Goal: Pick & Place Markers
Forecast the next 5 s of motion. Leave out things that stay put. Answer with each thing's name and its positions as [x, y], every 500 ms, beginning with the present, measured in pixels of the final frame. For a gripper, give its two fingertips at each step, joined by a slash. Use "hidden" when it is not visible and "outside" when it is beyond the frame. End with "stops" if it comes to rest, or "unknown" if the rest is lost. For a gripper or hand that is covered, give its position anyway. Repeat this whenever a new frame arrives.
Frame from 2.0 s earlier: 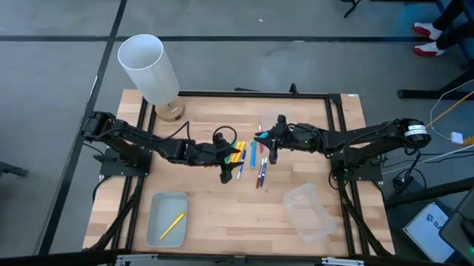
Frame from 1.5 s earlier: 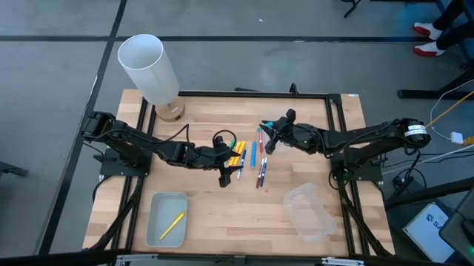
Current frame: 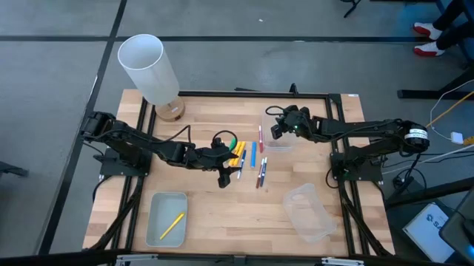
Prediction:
robot's left gripper: [239, 157]/[242, 168] [239, 158]/[241, 169] [239, 155]/[242, 166] [226, 144]/[232, 153] [219, 143]/[225, 150] [214, 141]/[220, 148] [211, 149]/[218, 156] [212, 152]/[216, 156] [213, 152]/[214, 152] [212, 148]/[213, 148] [213, 141]/[214, 141]
robot's right gripper: [276, 118]/[280, 115] [272, 118]/[281, 113] [258, 124]/[264, 115] [253, 149]/[253, 135] [258, 164]/[253, 150] [258, 164]/[253, 150] [258, 162]/[253, 148] [258, 162]/[253, 148] [258, 162]/[253, 149] [258, 162]/[253, 149] [255, 156]/[252, 143]

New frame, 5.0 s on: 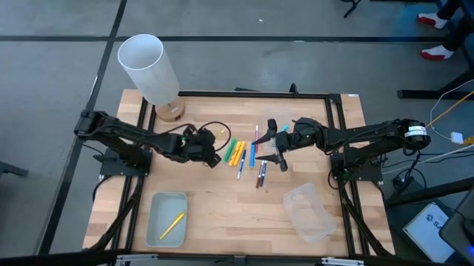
yellow pen: [211, 144] [207, 140] [205, 139] [220, 151] [220, 157] [215, 166] [210, 174] [204, 182] [198, 195] [194, 204] [186, 212]
robot's left gripper: [213, 141]/[214, 141] [210, 138]/[211, 139] [209, 137]/[210, 138] [225, 149]/[226, 150] [232, 154]/[232, 155] [235, 162]/[235, 163] [219, 178]/[219, 179] [207, 182]/[207, 183] [202, 195]/[202, 196] [195, 206]/[195, 207] [186, 213]/[186, 214]
robot's right gripper: [255, 156]/[252, 143] [255, 155]/[252, 141] [255, 153]/[252, 139] [254, 151]/[252, 136] [252, 153]/[250, 138] [244, 162]/[239, 148] [246, 165]/[241, 151] [245, 157]/[241, 144] stops

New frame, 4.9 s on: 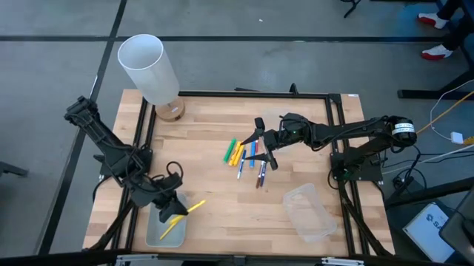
yellow pen: [187, 211] [181, 213] [174, 215] [167, 216] [162, 211] [165, 209] [168, 206] [165, 213] stops
robot's left gripper: [187, 212]/[187, 213] [183, 216]/[183, 217] [178, 215]/[178, 216] [167, 216]/[168, 216] [163, 211]/[164, 211] [166, 209]/[167, 209] [169, 206]/[170, 206] [165, 213]/[165, 213] [168, 215]/[169, 215] stops

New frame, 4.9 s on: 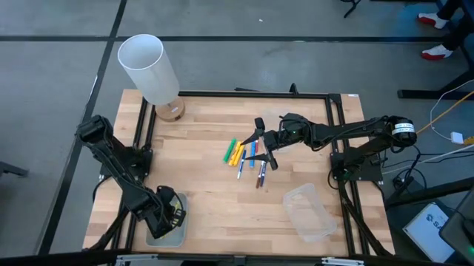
robot's left gripper: [171, 215]/[172, 215] [169, 214]/[173, 216] [172, 211]/[177, 213] [188, 185]/[191, 188] [204, 161]/[207, 165] [220, 148]/[224, 153] [223, 143]/[227, 147] [226, 144]/[230, 148] [227, 146]/[230, 150] [227, 149]/[231, 153] [223, 151]/[226, 155]
robot's right gripper: [245, 157]/[241, 143] [245, 157]/[241, 143] [245, 157]/[241, 143] [245, 157]/[241, 143] [245, 157]/[240, 143] [250, 163]/[244, 150] [250, 163]/[244, 149] [249, 161]/[244, 147] [250, 162]/[245, 149] [254, 164]/[249, 152] [254, 164]/[249, 152]

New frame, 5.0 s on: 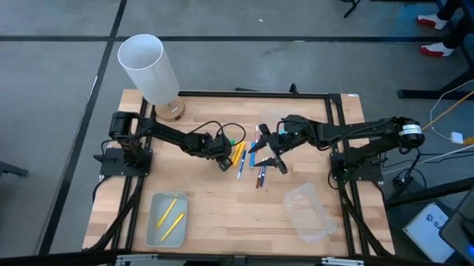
green marker: [227, 149] [226, 149] [223, 145] [220, 141] [216, 142] [211, 145] [215, 149] stops
robot's left gripper: [223, 151]/[226, 155] [220, 152]/[221, 154] [218, 149]/[220, 151] [217, 142]/[218, 145] [211, 146]/[213, 149] [209, 149]/[209, 152] [213, 153]/[213, 156] [216, 154]/[216, 157] stops
robot's right gripper: [254, 164]/[249, 152] [254, 164]/[248, 151] [254, 164]/[248, 151] [253, 164]/[248, 151] [253, 163]/[248, 150] [243, 156]/[240, 142] [236, 150]/[233, 136] [217, 157]/[213, 143] [215, 156]/[212, 146] stops

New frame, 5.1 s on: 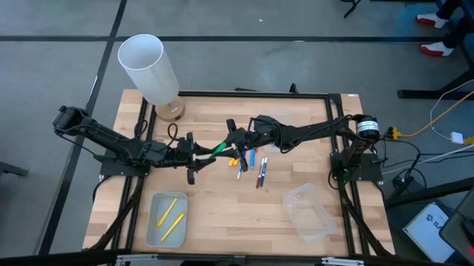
green marker: [218, 151] [222, 145] [226, 135] [233, 120] [259, 107] [277, 106] hidden [283, 120] [281, 123] [280, 117] [279, 115]
robot's right gripper: [214, 152]/[213, 149] [218, 146]/[218, 143] [222, 134]/[223, 130] [231, 117]/[233, 114] [257, 105]/[259, 102] [273, 104]/[276, 102] [279, 107]/[282, 106] [279, 110]/[281, 109] [281, 113]/[284, 112] [278, 113]/[280, 112] [276, 114]/[279, 114]

